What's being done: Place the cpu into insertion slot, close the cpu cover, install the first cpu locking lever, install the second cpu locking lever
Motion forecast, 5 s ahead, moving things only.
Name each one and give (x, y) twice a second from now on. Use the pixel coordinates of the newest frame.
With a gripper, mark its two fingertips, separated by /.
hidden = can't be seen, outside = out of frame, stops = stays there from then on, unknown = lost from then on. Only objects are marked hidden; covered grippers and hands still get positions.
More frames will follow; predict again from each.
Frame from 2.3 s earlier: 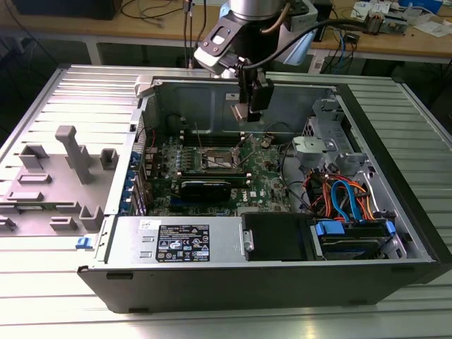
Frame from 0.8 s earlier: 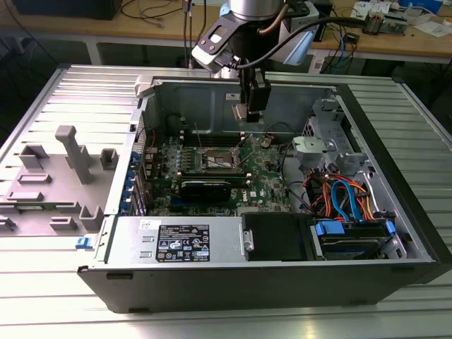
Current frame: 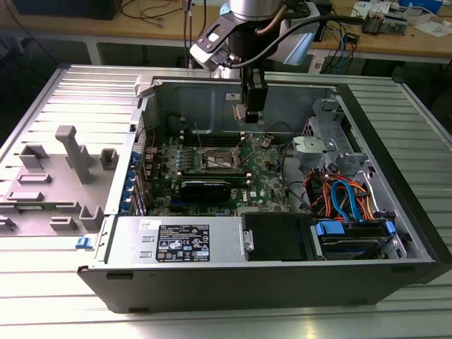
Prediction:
gripper: (249, 121)/(246, 105) (248, 121)/(247, 106) (247, 121)/(246, 106) (242, 122)/(241, 106) (241, 122)/(240, 107) (240, 123)/(240, 107) stops

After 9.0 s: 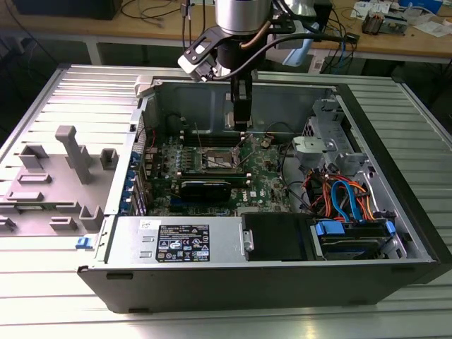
silver square CPU: (240, 121) (240, 121) (239, 122) (239, 123) (239, 123) (239, 123) (238, 124) (237, 126) (236, 128) stops
gripper: (239, 129)/(238, 114) (238, 130)/(238, 114) (238, 131)/(237, 115) (237, 131)/(237, 116) (237, 132)/(237, 116) (237, 132)/(237, 117) (237, 132)/(237, 117) (237, 134)/(236, 118) (236, 137)/(235, 121) stops

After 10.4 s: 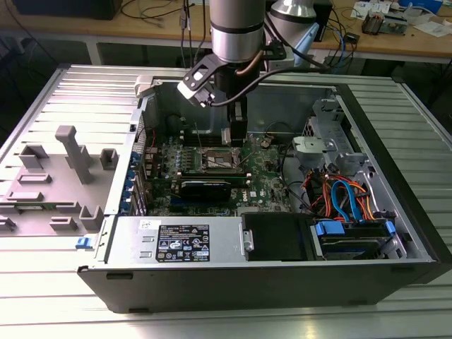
silver square CPU: (234, 136) (233, 137) (233, 137) (233, 138) (233, 139) (230, 141) (230, 141) (230, 141) (230, 141) (229, 143) (227, 144)
gripper: (235, 145)/(234, 129) (235, 145)/(234, 130) (235, 146)/(234, 130) (235, 146)/(234, 130) (234, 148)/(233, 133) (231, 148)/(230, 133) (230, 149)/(229, 134) (230, 149)/(229, 134) (230, 149)/(229, 135) (227, 151)/(226, 136) (225, 153)/(224, 138)

